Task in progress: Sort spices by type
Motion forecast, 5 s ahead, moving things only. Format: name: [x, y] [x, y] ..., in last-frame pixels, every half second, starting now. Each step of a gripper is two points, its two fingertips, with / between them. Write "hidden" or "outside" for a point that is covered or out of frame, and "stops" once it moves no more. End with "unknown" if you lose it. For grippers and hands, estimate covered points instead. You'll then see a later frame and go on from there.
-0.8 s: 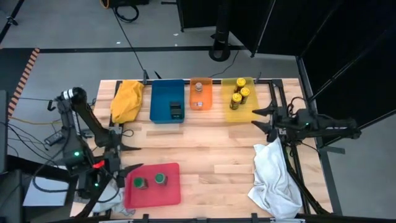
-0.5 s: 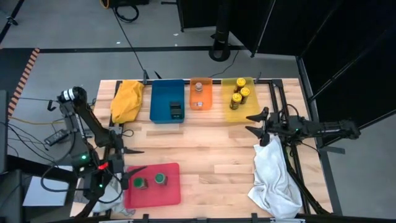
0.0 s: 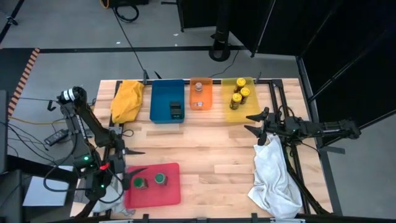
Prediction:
robot's left gripper: [145, 153]/[147, 167] [147, 159]/[148, 173] outside [127, 178]/[113, 190] [124, 156]/[111, 168] [132, 163]/[120, 173] [136, 165]/[126, 176] [130, 156]/[120, 167] [138, 165]/[128, 176] stops

